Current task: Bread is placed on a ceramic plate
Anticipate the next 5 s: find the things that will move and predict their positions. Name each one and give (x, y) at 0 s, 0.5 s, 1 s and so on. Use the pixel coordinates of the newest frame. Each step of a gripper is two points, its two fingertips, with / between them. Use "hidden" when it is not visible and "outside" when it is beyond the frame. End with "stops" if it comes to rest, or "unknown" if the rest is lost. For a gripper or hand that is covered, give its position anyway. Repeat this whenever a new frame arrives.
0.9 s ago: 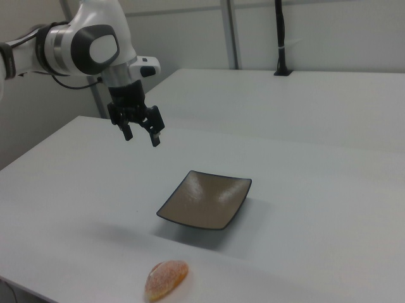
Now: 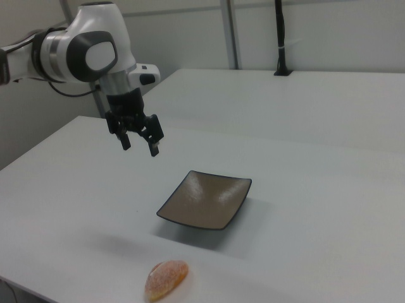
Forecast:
orange bread roll: (166, 280) (166, 280) (166, 280) (166, 280) (166, 280) (174, 252) (182, 225) (191, 199) (203, 186) (206, 194) (208, 201)
gripper: (155, 154)/(130, 148) (143, 205)/(116, 197) (160, 255)/(134, 242) (177, 273)/(151, 259) (175, 280)/(153, 267) (167, 276)/(162, 273) (175, 244)/(169, 241) (191, 192)/(186, 190) (203, 184)/(199, 183) (208, 193)/(194, 187) (211, 191)/(188, 181)

